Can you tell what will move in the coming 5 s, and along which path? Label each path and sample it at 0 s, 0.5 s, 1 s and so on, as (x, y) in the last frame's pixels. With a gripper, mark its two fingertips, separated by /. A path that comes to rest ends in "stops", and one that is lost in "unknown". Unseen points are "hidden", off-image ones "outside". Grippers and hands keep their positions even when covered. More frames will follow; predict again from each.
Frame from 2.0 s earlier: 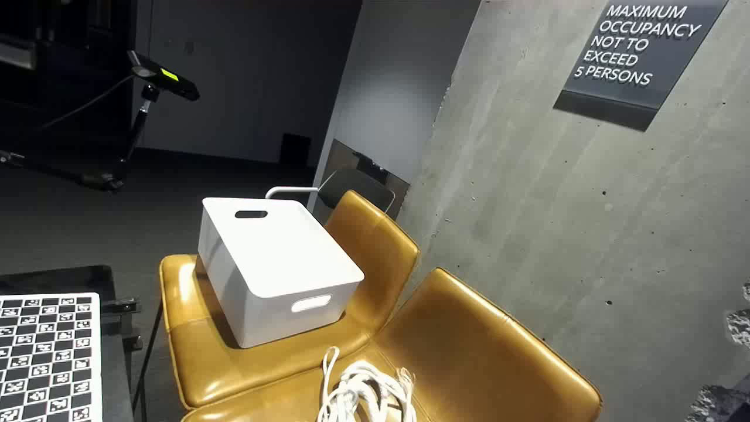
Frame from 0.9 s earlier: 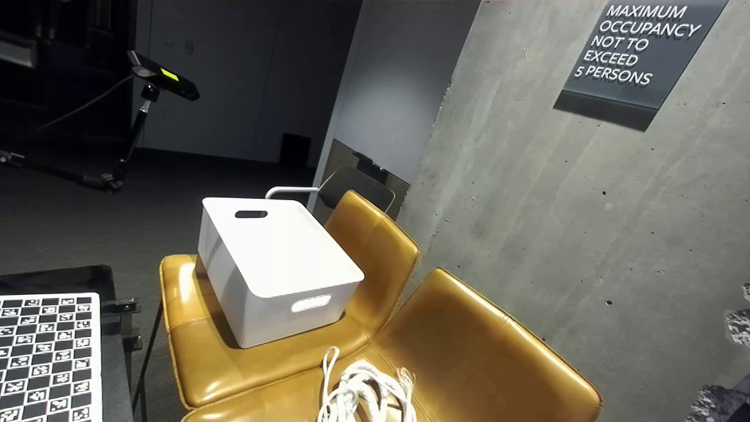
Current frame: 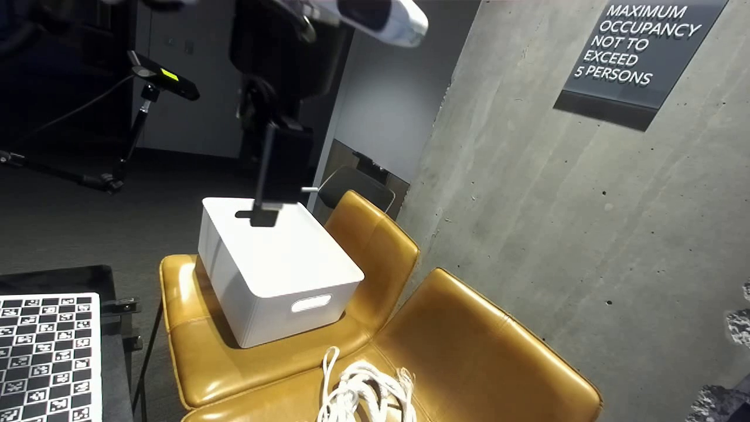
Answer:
thin white rope: (342, 396) (342, 396) (342, 396) (342, 396) (342, 396) (342, 396) (342, 396) (342, 396) (342, 396) (341, 392) (346, 375)
gripper: (264, 226)/(251, 173) (328, 289)/(289, 236) (347, 326)/(291, 285) (366, 335)/(306, 316) (354, 323)/(305, 310) (357, 336)/(311, 328) (366, 352)/(324, 346) (361, 361)/(320, 356) (342, 366)/(318, 366) (333, 355)/(331, 355) (358, 322)/(357, 322)

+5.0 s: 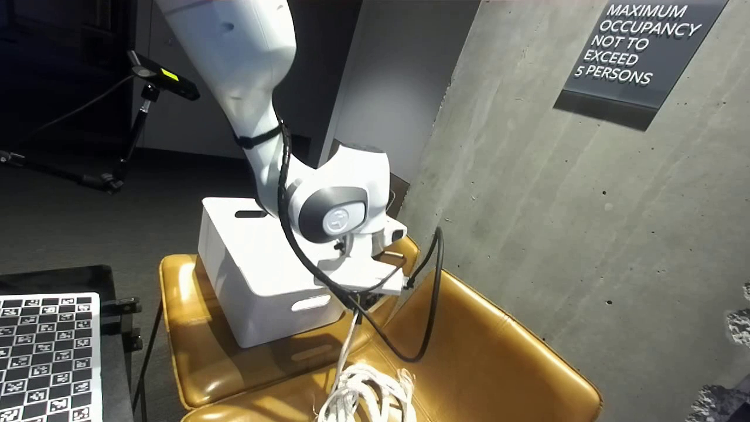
thin white rope: (346, 375) (349, 330) (326, 264) (298, 227) (245, 254) (283, 245) (301, 263) (296, 276) (298, 306) (302, 322) (302, 322)
gripper: (358, 322)/(357, 322) (371, 239)/(369, 239) (338, 129)/(336, 129) (254, 55)/(252, 55) (204, 43)/(202, 43) (308, 72)/(307, 73) (330, 123)/(329, 123) (315, 142)/(314, 142) (315, 165)/(300, 160) (320, 191)/(284, 176) (331, 227)/(285, 210)

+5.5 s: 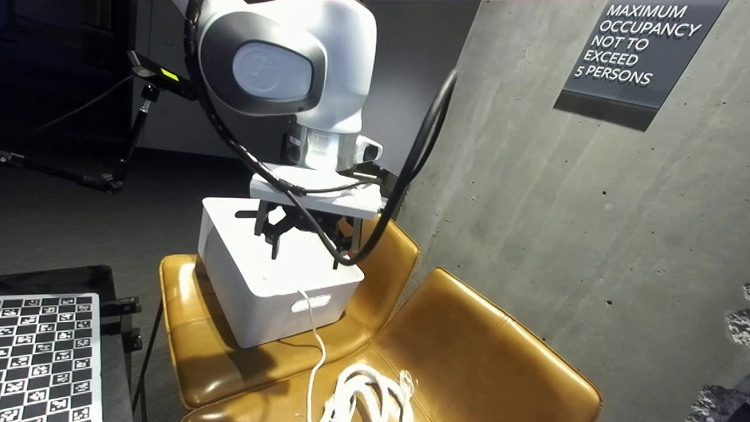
thin white rope: (302, 322) (302, 322) (302, 322) (302, 322) (303, 323) (304, 326) (306, 329) (324, 326) (332, 300) (311, 247) (261, 212)
thick white rope: (375, 395) (375, 395) (375, 395) (375, 395) (375, 395) (375, 395) (375, 395) (374, 392) (369, 360) (342, 313) (316, 302)
gripper: (333, 266)/(278, 258) (334, 302)/(284, 305) (349, 330)/(305, 337) (354, 361)/(312, 366) (343, 366)/(302, 368) (332, 381)/(303, 382) (332, 395)/(328, 396) (367, 363)/(364, 363) (387, 257)/(384, 257) (353, 160)/(350, 159) (268, 122)/(266, 122)

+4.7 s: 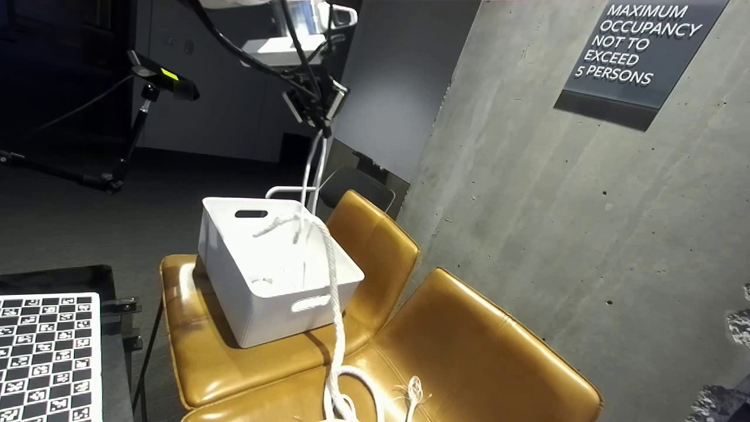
thin white rope: (304, 225) (245, 208) (264, 218) (327, 191) (380, 190) (393, 201) (358, 206) (335, 207) hidden hidden hidden
thick white rope: (326, 299) (312, 304) (313, 307) (342, 307) (341, 345) (332, 375) stops
gripper: (327, 136)/(325, 136) (254, 127)/(252, 127) (286, 146)/(284, 146) (365, 94)/(362, 94) (493, 49)/(488, 51) (488, 79)/(484, 79) (409, 84)/(406, 85) (358, 132)/(356, 131) (314, 157)/(310, 156) (355, 186)/(330, 179) (397, 249)/(356, 229)

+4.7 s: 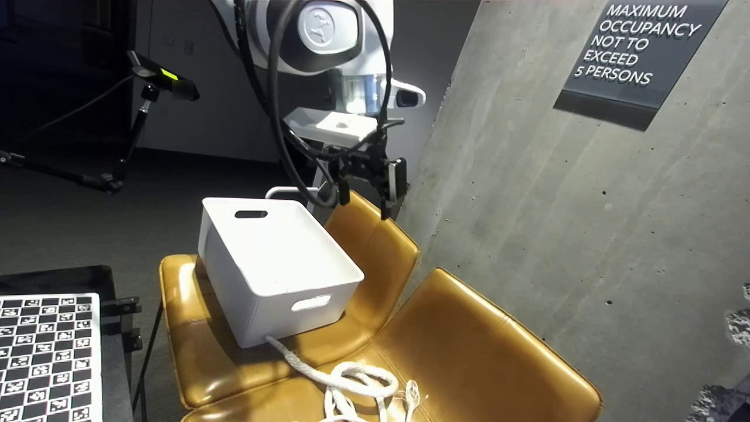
thick white rope: (332, 375) (332, 375) (332, 375) (332, 375) (332, 375) (332, 375) (332, 375) (332, 375) (332, 377) (335, 392) (344, 389)
gripper: (385, 218)/(347, 205) (398, 266)/(360, 240) (400, 300)/(367, 270) (396, 340)/(367, 307) (401, 369)/(372, 334) (400, 402)/(370, 366) (393, 414)/(364, 378) (394, 418)/(366, 382) (391, 418)/(370, 391) outside/(375, 417) (374, 408)/(371, 403)

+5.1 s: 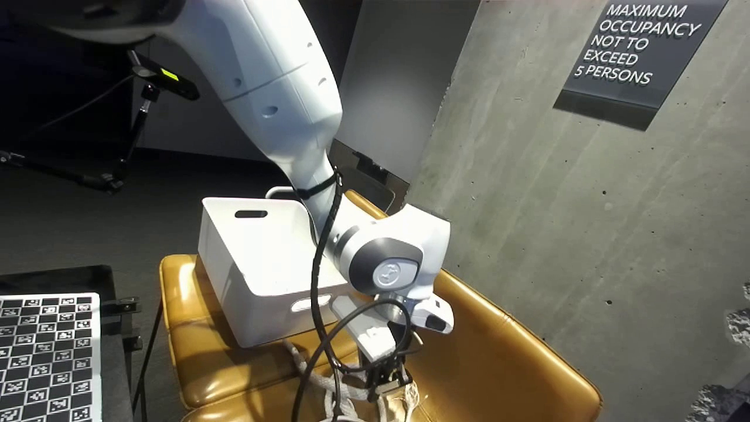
thick white rope: (346, 388) (338, 340) (308, 273) (271, 181) (251, 148) (289, 179) (298, 198) hidden hidden hidden hidden
gripper: (373, 400)/(369, 396) (351, 323)/(348, 320) (311, 226)/(308, 224) (269, 131)/(266, 129) (265, 108)/(262, 107) (311, 140)/(308, 139) (312, 162)/(309, 161) (315, 174)/(302, 167) (354, 211)/(325, 194) (386, 295)/(353, 262) (381, 335)/(354, 296)

